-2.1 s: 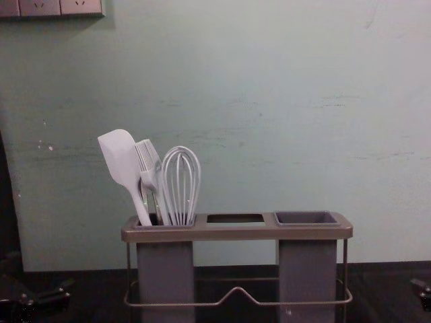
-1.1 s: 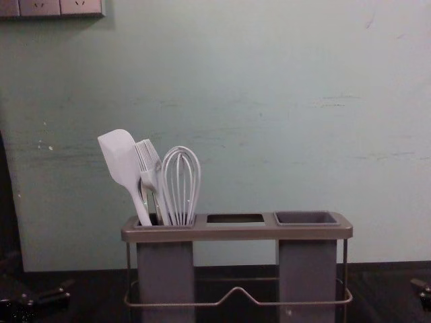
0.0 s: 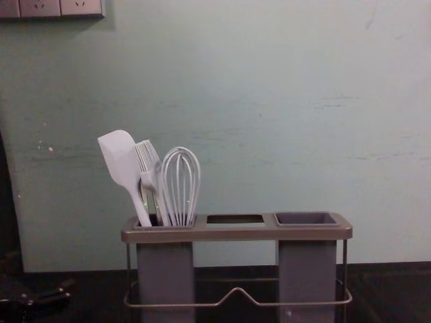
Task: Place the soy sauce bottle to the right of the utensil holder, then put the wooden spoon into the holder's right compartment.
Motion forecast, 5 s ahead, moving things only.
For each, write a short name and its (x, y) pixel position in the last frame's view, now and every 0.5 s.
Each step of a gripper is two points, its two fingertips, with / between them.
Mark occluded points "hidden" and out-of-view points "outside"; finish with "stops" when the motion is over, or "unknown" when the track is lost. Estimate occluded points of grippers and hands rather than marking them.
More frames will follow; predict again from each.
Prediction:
soy sauce bottle with red cap: hidden hidden hidden hidden hidden hidden hidden (427, 268) (405, 272) (383, 277) (377, 280)
right gripper: outside outside outside (416, 284)/(430, 266) (412, 282)/(430, 269) (414, 260)/(430, 253) (415, 229)/(430, 223) (409, 202)/(430, 197) (384, 209)/(408, 203) (359, 216)/(384, 209) (356, 212)/(379, 204)

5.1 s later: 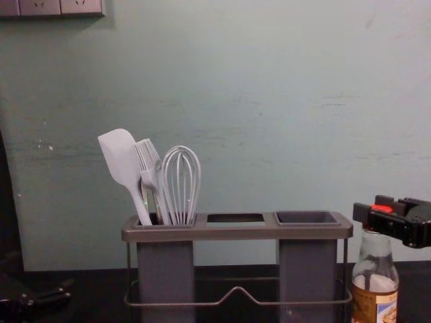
right gripper: (356, 212)/(378, 203) (363, 195)/(398, 180) (375, 245)/(417, 225) outside outside outside outside outside outside outside outside

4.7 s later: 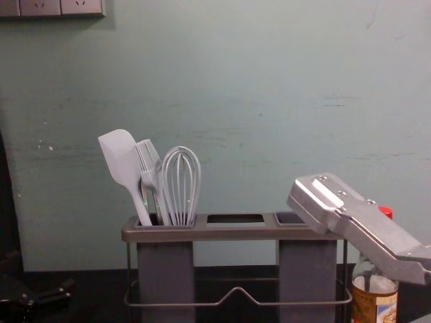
wooden spoon: hidden hidden hidden hidden hidden hidden (397, 322) (391, 261) (384, 248) (382, 233) (372, 194)
right gripper: outside outside outside outside outside outside (345, 318)/(393, 289) (323, 233)/(370, 182) (314, 212)/(361, 164) (313, 194)/(360, 148) (307, 151)/(357, 106)

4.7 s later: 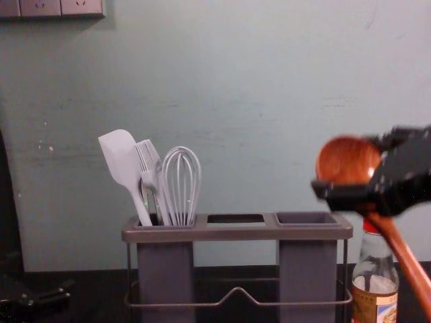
wooden spoon: (383, 227) (365, 172) (347, 116) (311, 97) (291, 107) (282, 120) (286, 136) (289, 153) (291, 174) (292, 195) (290, 213)
right gripper: (315, 188)/(362, 142) (302, 127)/(353, 83) (290, 66)/(344, 24) (261, 52)/(310, 11) (242, 65)/(288, 25) (235, 80)/(279, 40) (240, 97)/(285, 57) (245, 113)/(290, 73) (247, 134)/(292, 94) (249, 151)/(295, 109) (253, 145)/(305, 101)

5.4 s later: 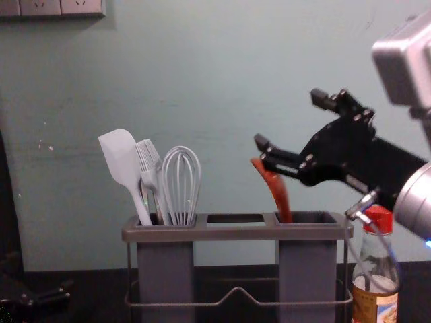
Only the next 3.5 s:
right gripper: (257, 140)/(314, 96) (340, 146)/(398, 104) outside (407, 272)/(430, 249) (397, 258)/(430, 235) (391, 250)/(430, 227) stops

